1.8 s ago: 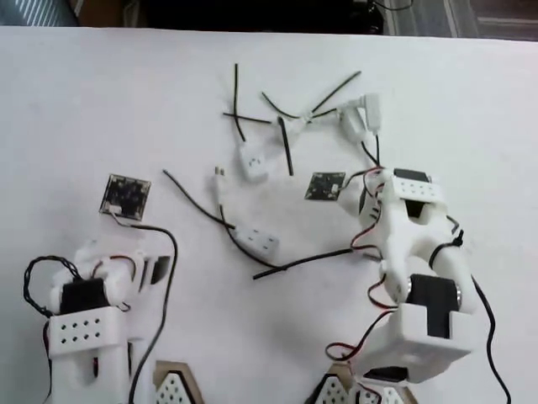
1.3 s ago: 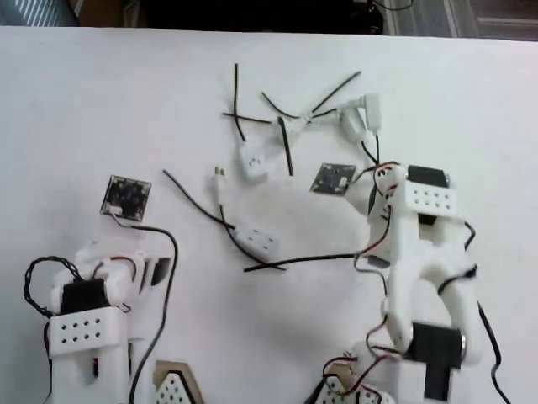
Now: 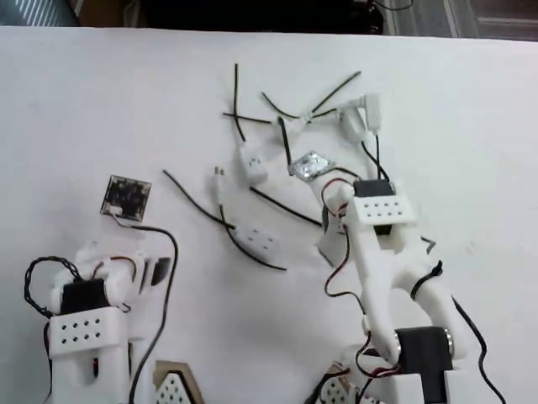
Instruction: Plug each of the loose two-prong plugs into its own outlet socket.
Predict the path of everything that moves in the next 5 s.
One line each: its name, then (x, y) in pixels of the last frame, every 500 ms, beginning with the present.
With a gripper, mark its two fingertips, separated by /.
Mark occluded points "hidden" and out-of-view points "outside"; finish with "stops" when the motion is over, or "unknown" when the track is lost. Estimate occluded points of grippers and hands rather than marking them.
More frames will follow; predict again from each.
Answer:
white two-prong plug with black cord: (326, 226) (332, 228) (335, 233) (337, 241) (333, 241) (333, 241) (337, 243) (341, 242) (345, 242) (332, 214) (271, 215)
left gripper: (169, 258)/(144, 255) (169, 258)/(144, 255) (169, 258)/(144, 255) (169, 258)/(144, 255) (169, 258)/(144, 255) (169, 258)/(144, 255) (169, 258)/(144, 255) (169, 258)/(144, 255) (169, 258)/(144, 255) (164, 235)/(134, 231) (198, 203)/(154, 198)
right gripper: (333, 244)/(344, 226) (338, 243)/(349, 227) (343, 249)/(354, 233) (349, 263)/(359, 242) (344, 279)/(357, 244) (343, 279)/(356, 246) (347, 275)/(358, 249) (350, 272)/(361, 250) (353, 270)/(364, 252) (333, 239)/(350, 231) (266, 237)/(284, 230)

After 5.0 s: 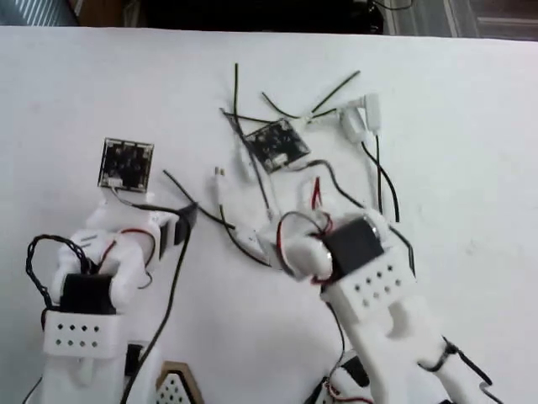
white two-prong plug with black cord: (271, 215) (244, 226) (277, 214) (310, 203) (378, 192) (393, 188) (393, 187) (393, 188) (393, 189) (350, 197) (286, 202)
white outlet socket with black cord: (247, 237) (247, 237) (247, 237) (247, 237) (247, 237) (247, 237) (247, 233) (248, 229) (248, 226) (253, 226) (253, 226)
left gripper: (198, 203)/(154, 198) (235, 206)/(198, 199) (225, 213)/(193, 205) (216, 221)/(188, 210) (222, 242)/(214, 212) (245, 257)/(245, 221) (256, 255)/(250, 221) (262, 250)/(249, 219) (268, 245)/(247, 217) (244, 206)/(222, 183) (201, 221)/(177, 210)
right gripper: (266, 237)/(284, 230) (242, 242)/(262, 232) (265, 224)/(284, 220) (289, 206)/(306, 208) (351, 182)/(368, 190) (374, 175)/(389, 186) (376, 175)/(390, 186) (375, 176)/(390, 187) (375, 178)/(390, 187) (324, 193)/(341, 197) (263, 209)/(282, 207)

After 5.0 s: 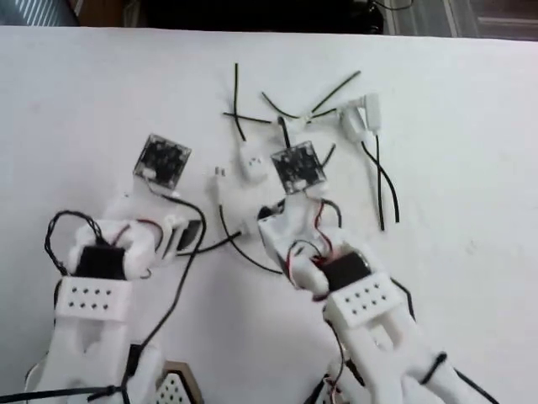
white two-prong plug with black cord: (286, 202) (287, 201) (288, 199) (287, 197) (286, 194) (285, 189) (341, 164) (365, 165) stops
white outlet socket with black cord: (253, 226) (253, 226) (253, 226) (253, 225) (255, 226) (257, 228) (308, 194) (332, 188) stops
white two-prong plug with black cord: (222, 200) (222, 200) (222, 200) (222, 200) (222, 201) (223, 201) (224, 203) (233, 197) stops
left gripper: (201, 221)/(177, 210) (201, 231)/(179, 219) (201, 237)/(181, 225) (201, 237)/(181, 225) (201, 237)/(181, 225) (201, 237)/(181, 225) (201, 237)/(181, 225) (201, 238)/(180, 227) (194, 232)/(170, 222) (182, 221)/(151, 213) (176, 218)/(141, 210)
right gripper: (263, 209)/(282, 207) (265, 206)/(284, 209) (267, 201)/(286, 208) (268, 197)/(288, 204) (269, 199)/(289, 205) (270, 205)/(291, 207) (326, 173)/(346, 179) (343, 172)/(370, 179) (323, 179)/(353, 183) (271, 187)/(301, 185) (219, 187)/(249, 183)

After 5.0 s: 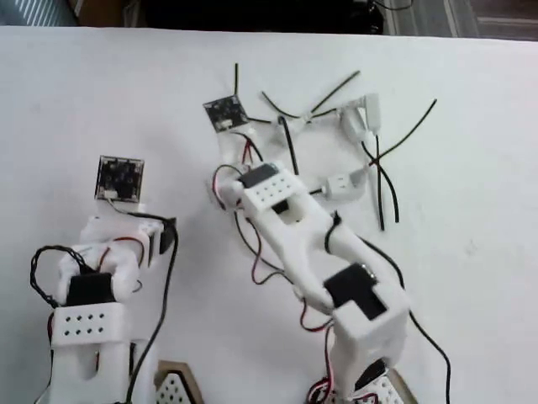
white two-prong plug with black cord: (235, 195) (235, 195) (239, 195) hidden (298, 214) (298, 208) (290, 213) (283, 217) (282, 216) (283, 213) (292, 213)
right gripper: (219, 187)/(249, 183) (226, 191)/(249, 185) (237, 193)/(252, 185) (252, 198)/(260, 184) (275, 225)/(272, 208) (283, 226)/(277, 208) (286, 218)/(296, 205) (270, 224)/(299, 214) (254, 228)/(289, 224) (261, 218)/(295, 222) (281, 229)/(307, 225)

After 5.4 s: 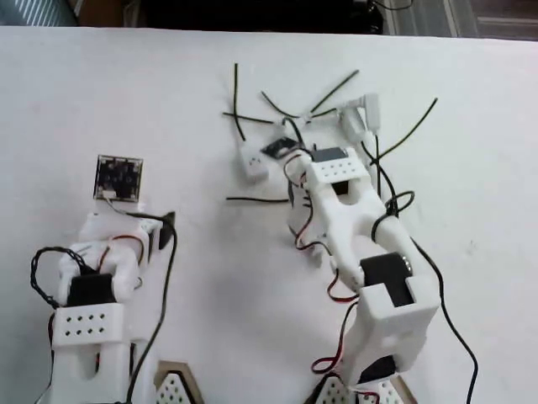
white two-prong plug with black cord: (308, 232) (313, 237) (318, 218) (298, 212) (282, 202) (275, 204) (269, 208) (288, 203) (345, 184) (364, 178) (361, 180)
white outlet socket with black cord: (250, 154) (250, 154) (250, 154) (250, 154) (250, 154) (250, 154) (250, 154) (250, 154) (250, 154) (248, 151) (245, 143)
left gripper: (175, 211)/(140, 209) (175, 211)/(140, 209) (175, 211)/(140, 209) (191, 205)/(157, 201) (217, 193)/(182, 188) (234, 194)/(198, 188) (247, 198)/(213, 191) (254, 192)/(222, 183) (251, 170)/(221, 158) (257, 163)/(226, 152) (265, 163)/(233, 154)
right gripper: (303, 247)/(324, 234) (311, 254)/(328, 242) (316, 237)/(333, 227) (295, 232)/(314, 223) (279, 222)/(296, 216) (268, 221)/(286, 218) (259, 223)/(278, 222) (275, 212)/(294, 215) (330, 184)/(348, 192) (349, 174)/(366, 184) (345, 177)/(361, 187)

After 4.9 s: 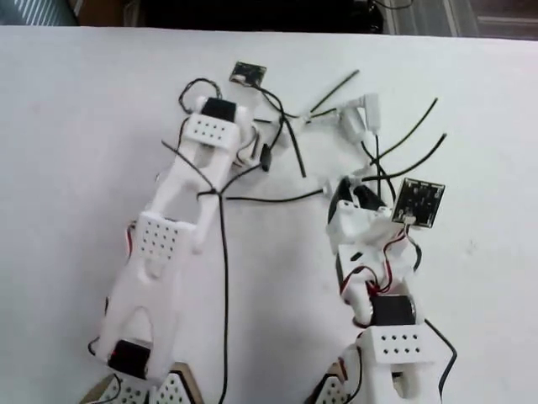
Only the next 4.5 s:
white outlet socket with black cord: (246, 147) (240, 125) (238, 112) (221, 160) (213, 208) (210, 238) (206, 242) (199, 236) (192, 232) (194, 234)
left gripper: (267, 167)/(234, 157) (256, 146)/(231, 139) (252, 135)/(226, 127) (233, 187)/(210, 170) (223, 234)/(201, 212) (219, 262)/(197, 240) (216, 273)/(192, 243) (204, 264)/(182, 229) (186, 247)/(167, 215) (198, 260)/(179, 226)

